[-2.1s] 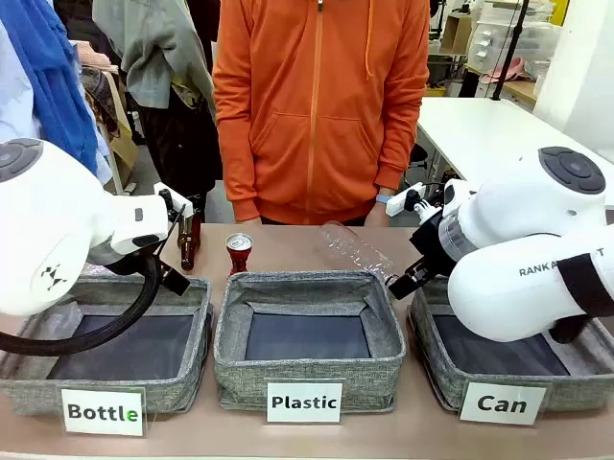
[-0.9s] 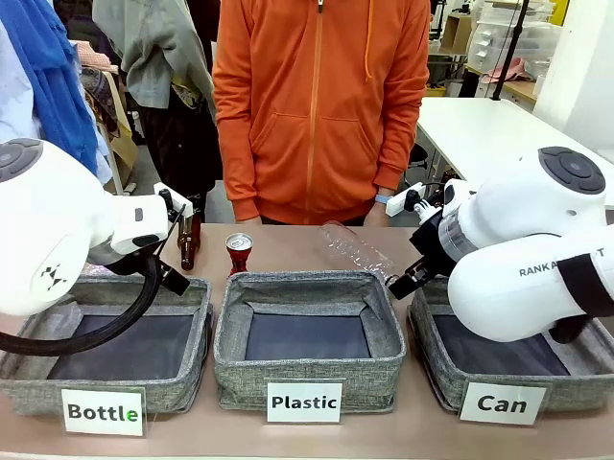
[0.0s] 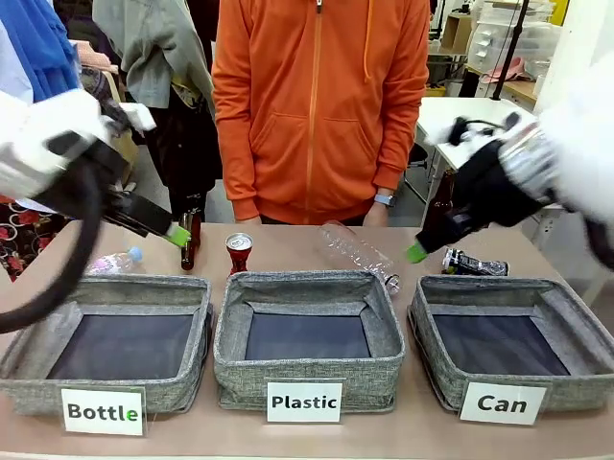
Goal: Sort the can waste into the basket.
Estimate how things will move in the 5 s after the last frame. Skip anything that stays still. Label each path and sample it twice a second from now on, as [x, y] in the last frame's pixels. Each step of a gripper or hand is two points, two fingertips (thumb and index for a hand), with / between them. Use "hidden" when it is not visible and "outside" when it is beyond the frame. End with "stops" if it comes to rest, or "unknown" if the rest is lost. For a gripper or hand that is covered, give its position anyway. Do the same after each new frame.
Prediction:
large clear plastic bottle: [359, 255] [359, 255] [359, 255] [359, 255] [359, 255] [359, 255] [357, 254] [348, 251] [339, 249] [322, 262] [285, 324]
hand on the right: [364, 231]/[369, 242] [364, 231]/[369, 242] [363, 231]/[369, 242] [362, 230]/[368, 241] [356, 216]/[361, 227] [343, 195]/[350, 213] [331, 238]/[373, 257] [335, 231]/[368, 265] [339, 224]/[364, 274] [344, 222]/[361, 283] [347, 228]/[362, 273]
robot's left gripper: [178, 237]/[148, 229] [15, 214]/[29, 225] outside outside outside outside [89, 213]/[88, 223] [144, 232]/[140, 224] [174, 225]/[171, 211] [165, 228]/[181, 211] outside/[42, 226]
robot's right gripper: [450, 244]/[417, 254] [565, 226]/[553, 209] outside [612, 269]/outside stops

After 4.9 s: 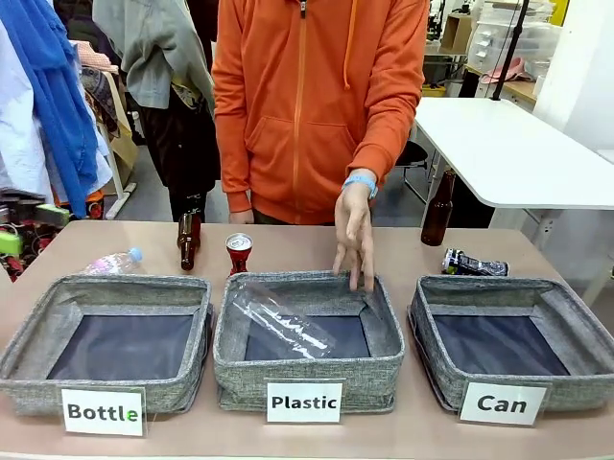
large clear plastic bottle: [282, 323] [298, 326] [302, 326] stops
brown glass bottle: [437, 211] [437, 211] [437, 211] [437, 211] [437, 211] [437, 211] [437, 211] [438, 210] [404, 181] [374, 154] [357, 142]
hand on the left: [253, 230]/[248, 241] [249, 236]/[243, 247] [241, 238]/[234, 250] [239, 238]/[232, 249] [239, 237]/[232, 248] [246, 237]/[240, 248] [258, 237]/[252, 248] [258, 236]/[252, 247] [259, 235]/[253, 247] [261, 233]/[255, 244] [274, 209]/[269, 223]
hand on the right: [351, 237]/[368, 290] [332, 193]/[336, 202] [346, 220]/[353, 229] [349, 225]/[357, 235] [349, 225]/[357, 235] [360, 223]/[366, 228] [417, 201]/[453, 210] [429, 217]/[447, 230] [395, 176]/[395, 191] [367, 141]/[351, 156] [364, 133]/[338, 142]
robot's left gripper: [16, 249]/[61, 221] outside outside/[22, 244] [121, 245]/[131, 216] [186, 253]/[191, 223] [189, 254]/[194, 224] [200, 257]/[204, 228] [215, 260]/[220, 233] [225, 258]/[230, 233] [233, 266]/[238, 241] [228, 262]/[234, 237]

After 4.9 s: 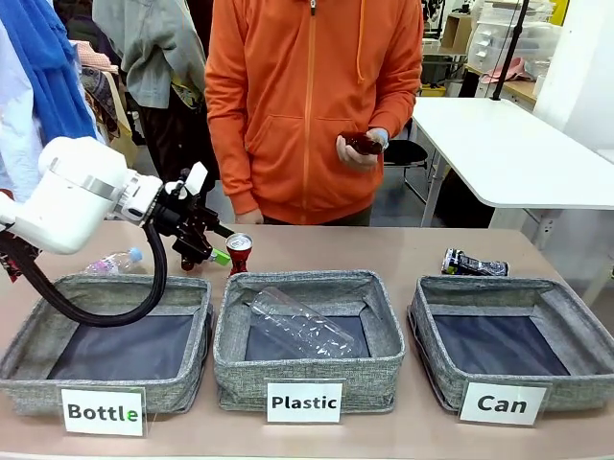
brown glass bottle: [360, 144] [346, 137] [331, 136] [322, 130] [288, 146] [161, 251] [156, 287] [151, 322] [144, 336] [138, 337] [135, 339]
hand on the left: [263, 225]/[256, 237] [318, 142]/[322, 171] [319, 132]/[323, 161] [317, 122]/[324, 151] [296, 136]/[293, 165] [192, 225]/[153, 240] [199, 218]/[171, 228] [205, 212]/[189, 217] [226, 225]/[216, 233] [235, 236]/[227, 247] [244, 231]/[237, 242]
hand on the right: [367, 135]/[341, 142] [351, 126]/[325, 143] [343, 160]/[332, 173] [354, 205]/[356, 216] [363, 228]/[369, 239] [360, 227]/[366, 239] [356, 227]/[363, 239] [352, 227]/[359, 239] [343, 227]/[352, 238] stops
robot's left gripper: [229, 262]/[234, 237] [231, 266]/[237, 242] [237, 269]/[244, 244] [236, 268]/[243, 244] [126, 238]/[141, 211] outside outside outside outside/[10, 215] [140, 267]/[153, 235] [205, 268]/[213, 237]

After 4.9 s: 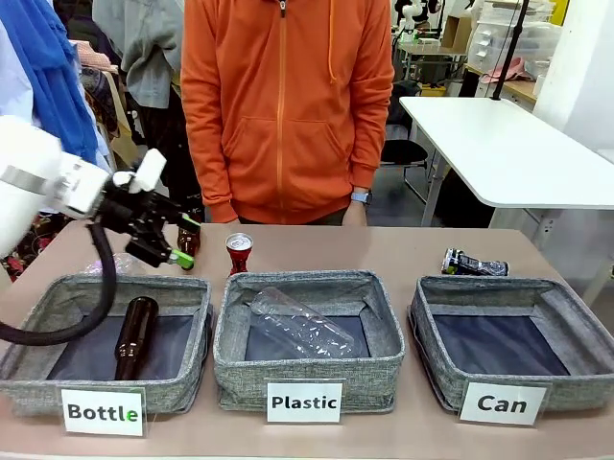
small plastic bottle with blue cap: [111, 265] [111, 265] [111, 265] [111, 265] [138, 234] [178, 193] [259, 193] [320, 238] [342, 297] [343, 320] [342, 321]
hand on the left: [241, 237]/[233, 248] [258, 209]/[250, 215] [169, 217]/[145, 232] [128, 268]/[81, 272] [158, 234]/[113, 240] [199, 190]/[158, 199] [275, 186]/[251, 210] [331, 226]/[309, 250] [345, 257]/[325, 274] [328, 227]/[318, 239] [259, 230]/[253, 242]
hand on the right: [343, 228]/[351, 240] [346, 230]/[354, 241] [354, 231]/[361, 242] [356, 228]/[363, 240] [353, 229]/[359, 240] [349, 229]/[356, 241] [349, 228]/[356, 240] [352, 226]/[359, 237] [353, 225]/[361, 235] [349, 225]/[356, 235] [340, 225]/[348, 237]
robot's left gripper: [196, 265]/[205, 233] [219, 264]/[224, 235] [230, 270]/[235, 242] [226, 264]/[230, 237] [114, 254]/[128, 221] outside outside [35, 251]/[44, 215] [151, 226]/[151, 195] [37, 230]/[44, 197] outside

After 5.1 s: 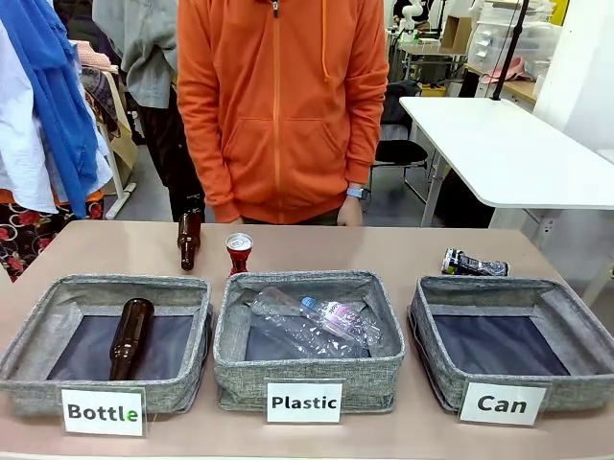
brown glass bottle: [189, 239] [189, 239] [189, 239] [189, 239] [189, 239] [192, 241] [237, 192] [211, 238] [185, 284] [159, 330] [172, 340]
hand on the left: [244, 234]/[237, 245] [231, 238]/[224, 249] [242, 235]/[235, 247] [249, 225]/[238, 237] [215, 226]/[188, 236] [207, 242]/[180, 252] [252, 188]/[230, 186] [231, 220]/[213, 227] [209, 252]/[196, 268] [188, 285]/[179, 309] [193, 271]/[188, 287]
hand on the right: [338, 225]/[346, 237] [339, 226]/[346, 238] [342, 227]/[349, 239] [346, 228]/[352, 240] stops
robot's left gripper: outside [146, 229]/[144, 197] [207, 243]/[205, 214] [222, 269]/[224, 239] [229, 266]/[231, 238] [97, 241]/[105, 208] outside outside [26, 228]/[42, 193] outside outside

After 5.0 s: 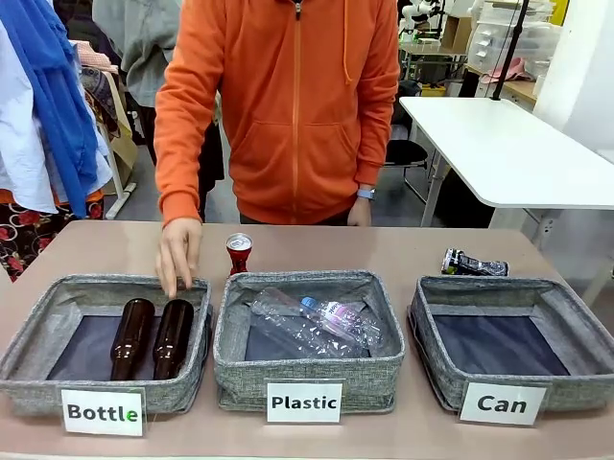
hand on the left: [193, 271]/[188, 287] [232, 226]/[226, 233] [234, 233]/[228, 243] [232, 237]/[225, 248] [233, 237]/[226, 248] [240, 238]/[234, 249] [248, 239]/[241, 250] stops
robot's left gripper: outside outside [178, 255]/[186, 223] [186, 252]/[192, 221] [204, 253]/[207, 230] [220, 256]/[224, 235] [231, 265]/[237, 243] [241, 269]/[247, 246] [244, 267]/[250, 245] [247, 268]/[253, 246] [255, 264]/[258, 253]

